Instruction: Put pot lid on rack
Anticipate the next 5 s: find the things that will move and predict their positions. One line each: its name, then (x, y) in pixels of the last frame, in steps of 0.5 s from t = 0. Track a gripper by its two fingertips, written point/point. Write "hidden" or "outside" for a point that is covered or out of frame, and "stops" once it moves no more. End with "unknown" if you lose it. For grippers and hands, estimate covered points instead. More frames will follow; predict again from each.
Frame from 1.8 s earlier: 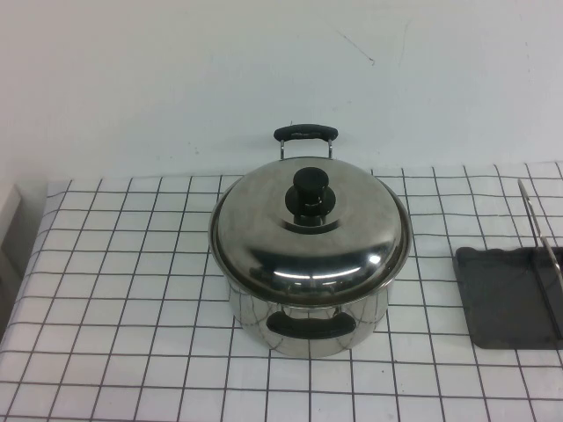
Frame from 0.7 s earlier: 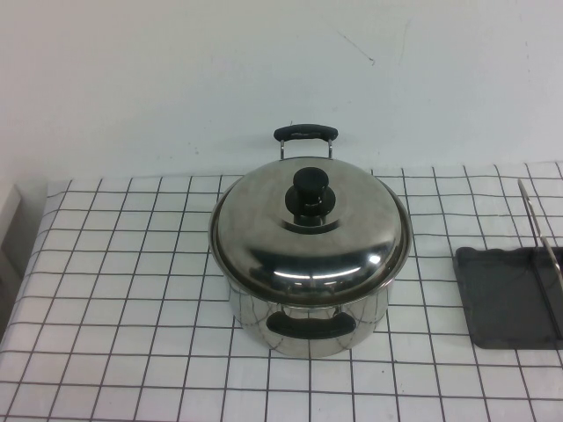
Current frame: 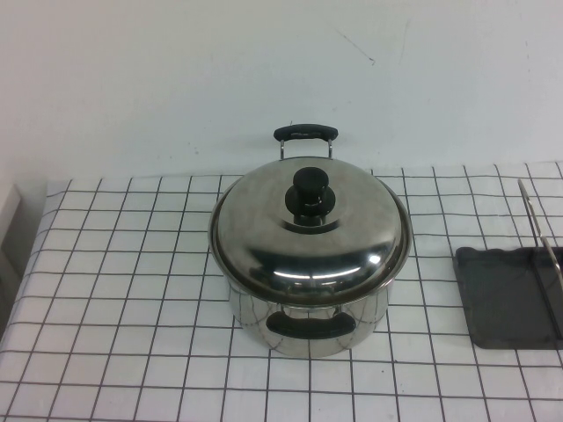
steel pot lid with black knob: (310, 227) (310, 227) (310, 227) (310, 227) (310, 227) (310, 227) (313, 210) (318, 181) (334, 173) (366, 194) (397, 215)
robot's left gripper: outside outside outside (208, 191)/(257, 213) (286, 176)/(329, 196) (307, 162)/(349, 181) (306, 174)/(343, 187) (312, 163)/(340, 175) (308, 65)/(343, 81) (340, 93)/(372, 104) (383, 135)/(412, 154)

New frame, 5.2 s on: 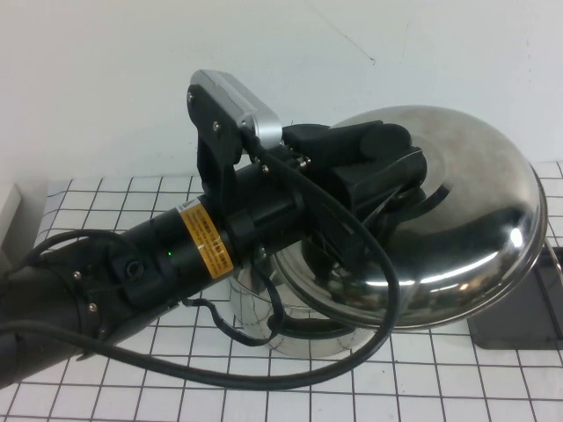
steel pot lid with black knob: (410, 217) (419, 207) (419, 205) (417, 197) (425, 183) (448, 160) (485, 172) (513, 134) (551, 147) (560, 142) (554, 174)
robot's left gripper: (388, 132)/(417, 151) (386, 119)/(414, 134) (386, 119)/(414, 133) (379, 108)/(406, 120) (378, 100)/(405, 111) (376, 105)/(403, 115) (378, 114)/(407, 126) (375, 112)/(417, 132) (244, 110)/(245, 111) (127, 178)/(128, 178) (123, 218)/(123, 218)
robot's right gripper: outside outside outside outside (522, 129)/(527, 153) (517, 114)/(517, 124) (514, 118)/(514, 126) (516, 108)/(516, 108) outside outside (554, 138)/(556, 138)

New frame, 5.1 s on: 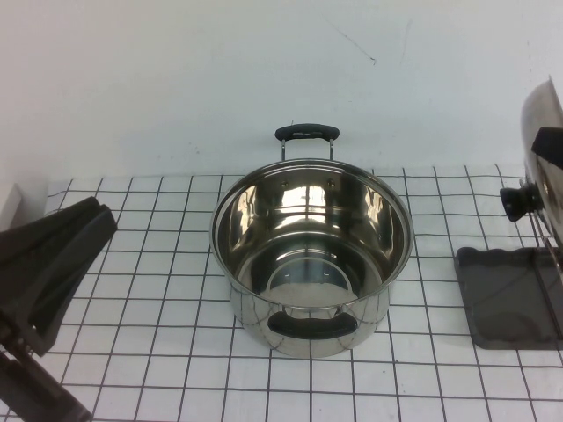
steel pot lid with black knob: (552, 183) (554, 195) (556, 208) (556, 218) (554, 219) (558, 223) (560, 231) stops
robot's left gripper: (123, 218)/(124, 218) (123, 218)/(124, 218) (124, 218)/(124, 219) (124, 219)/(125, 219) (126, 221)/(127, 221) (139, 232)/(139, 232) (168, 272)/(168, 272) (141, 249)/(141, 249) outside outside outside
robot's right gripper: (547, 146)/(549, 146) (541, 162)/(544, 163) (540, 159)/outside (538, 170)/outside (551, 174)/outside (559, 203)/outside outside outside outside outside outside

